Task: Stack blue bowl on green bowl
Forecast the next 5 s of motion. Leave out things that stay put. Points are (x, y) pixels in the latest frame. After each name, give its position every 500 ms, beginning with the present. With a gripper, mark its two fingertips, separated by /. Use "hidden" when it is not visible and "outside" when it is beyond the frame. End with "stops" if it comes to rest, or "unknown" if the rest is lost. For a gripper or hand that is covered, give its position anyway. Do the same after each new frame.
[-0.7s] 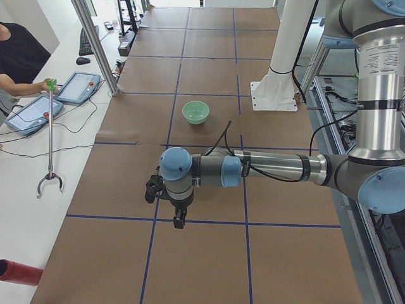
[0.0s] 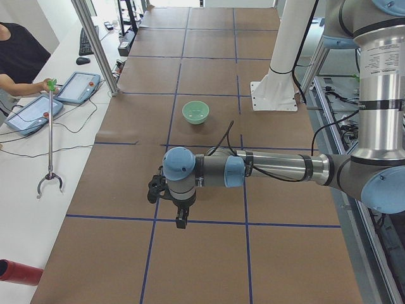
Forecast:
blue bowl: hidden hidden (189, 174) (189, 174) (189, 174) (189, 174) (190, 170) (191, 164) (192, 158) (180, 139) (179, 124)
robot gripper: (181, 228)/(182, 225) (183, 214)/(184, 210) (185, 201)/(186, 195) (187, 194)/(187, 188) (188, 194)/(189, 186) (189, 194)/(190, 185) (190, 189)/(191, 181) (191, 180)/(191, 174) (191, 171)/(191, 168) (179, 151)/(179, 148) (180, 136)/(180, 133)

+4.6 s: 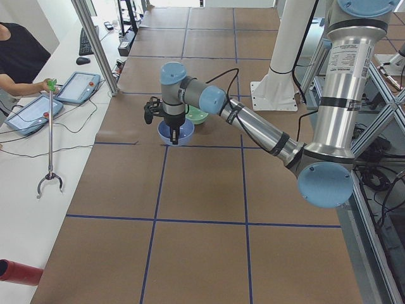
blue bowl: (176, 132) (181, 121) (185, 110) (189, 102) (193, 103) (195, 106) (196, 110) stops
robot gripper: (175, 144)/(175, 141) (182, 133)/(182, 130) (190, 121)/(189, 118) (196, 112)/(194, 110) (198, 113)/(196, 111) (200, 114)/(197, 111) (195, 117)/(192, 110) (175, 119)/(174, 114) (158, 134)/(159, 130) (158, 183)/(159, 178) (170, 209)/(171, 203)

